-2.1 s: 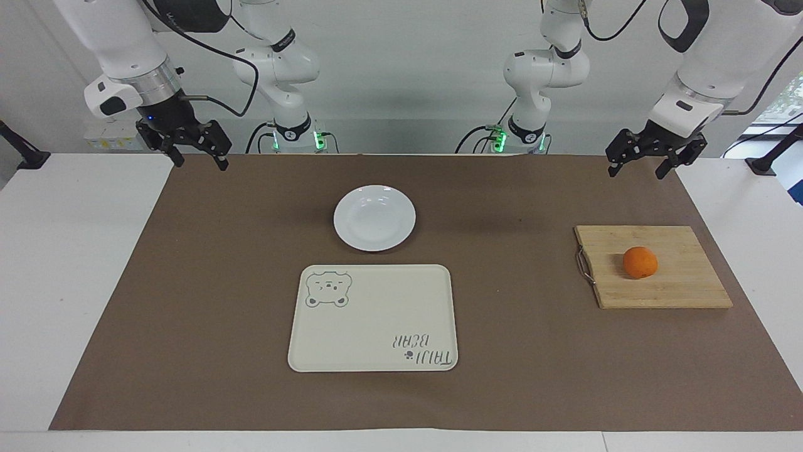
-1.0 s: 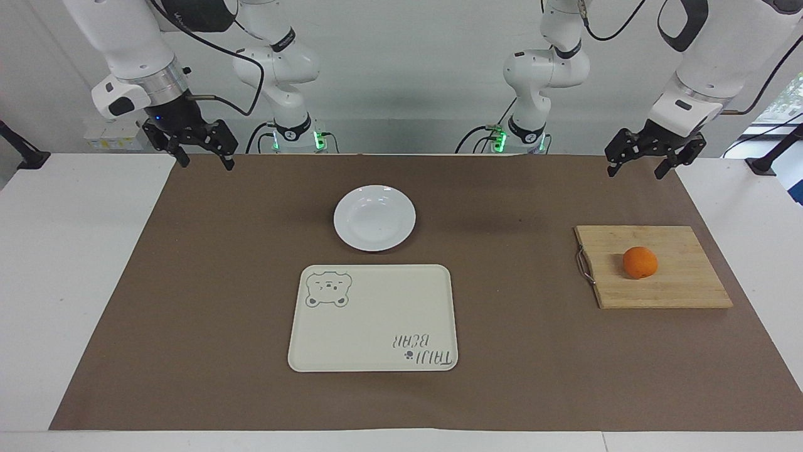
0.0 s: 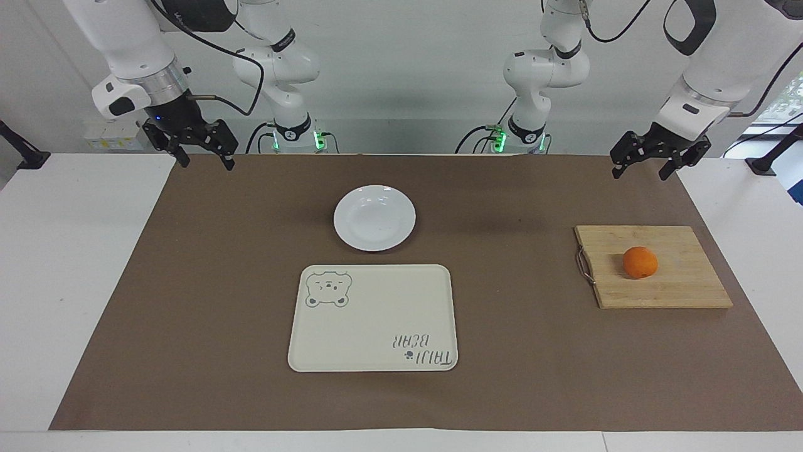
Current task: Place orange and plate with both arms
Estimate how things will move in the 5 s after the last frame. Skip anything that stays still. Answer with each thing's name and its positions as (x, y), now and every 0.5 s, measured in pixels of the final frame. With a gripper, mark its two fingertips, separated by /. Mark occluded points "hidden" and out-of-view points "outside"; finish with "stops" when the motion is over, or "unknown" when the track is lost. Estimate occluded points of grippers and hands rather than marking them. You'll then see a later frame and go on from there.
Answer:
orange: (640, 262) (640, 262) (640, 262) (640, 262) (640, 262) (640, 262) (642, 263) (649, 263) (639, 254) (568, 242) (472, 219)
robot's left gripper: (619, 175)/(663, 175) (638, 178)/(682, 179) (667, 194)/(712, 197) (663, 239)/(705, 244) (643, 260)/(681, 264) (632, 262)/(667, 266) (626, 265)/(653, 266) (634, 265)/(661, 266) (628, 254)/(657, 254) (551, 247)/(579, 244) (452, 223)/(480, 220)

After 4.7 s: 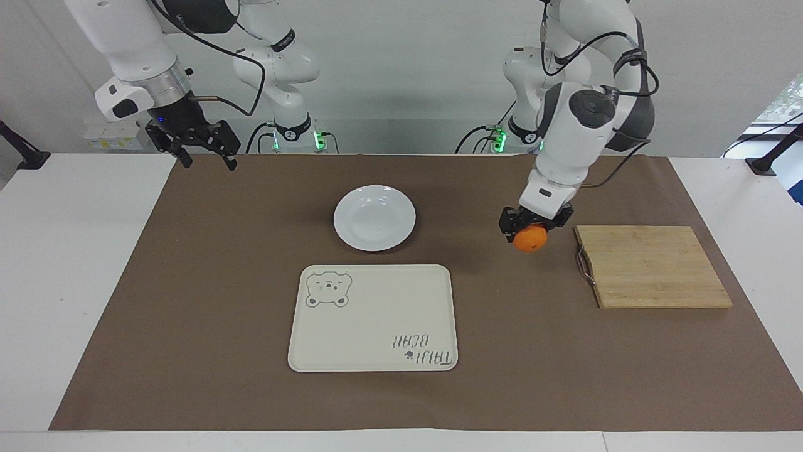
orange: (529, 236) (438, 210) (398, 213) (377, 215) (374, 213) (373, 212) (373, 212) (373, 212) (373, 212) (376, 211) (387, 204)
robot's left gripper: (510, 240)/(538, 237) (419, 214)/(447, 211) (379, 218)/(405, 215) (361, 218)/(387, 216) (382, 219)/(415, 216) (467, 258)/(502, 254) (548, 267)/(586, 266) (593, 216)/(633, 219) (617, 170)/(660, 173) stops
robot's right gripper: (191, 164)/(233, 167) (216, 170)/(254, 167) (233, 174)/(265, 167) (245, 182)/(270, 169) (267, 197)/(285, 179) (298, 208)/(314, 189) (315, 220)/(329, 201) (335, 222)/(350, 204) (335, 222)/(350, 205) (344, 218)/(350, 212) (348, 215)/(349, 214)

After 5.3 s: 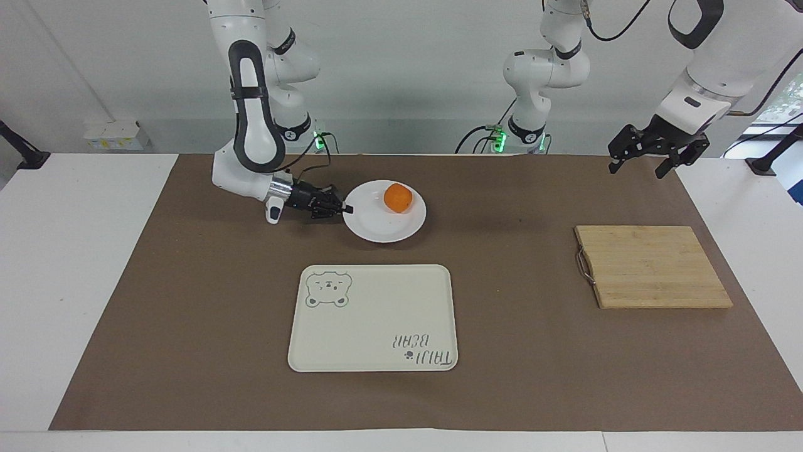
orange: (398, 197) (404, 201) (406, 224) (398, 264) (395, 301) (396, 307) stops
white plate: (384, 211) (389, 216) (390, 239) (380, 277) (376, 313) (378, 321) stops
robot's right gripper: (352, 212)/(352, 212) (355, 216)/(356, 215) (355, 237)/(355, 236) (341, 269)/(341, 268) (339, 306)/(339, 305) (341, 313)/(341, 312) (333, 316)/(345, 310) (312, 303)/(332, 297) (256, 273)/(289, 269) (191, 223)/(232, 222) (167, 173)/(212, 173)

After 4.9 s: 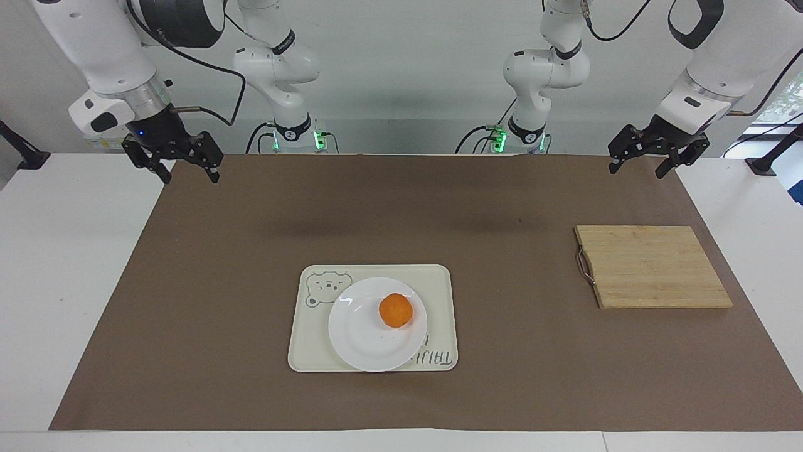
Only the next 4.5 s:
robot's right gripper: (170, 180)/(215, 180) (167, 158)/(213, 158) (174, 157)/(219, 157) (176, 155)/(220, 157) (178, 155)/(221, 157) (177, 156)/(221, 157) (177, 156)/(221, 157) (174, 151)/(220, 152) stops

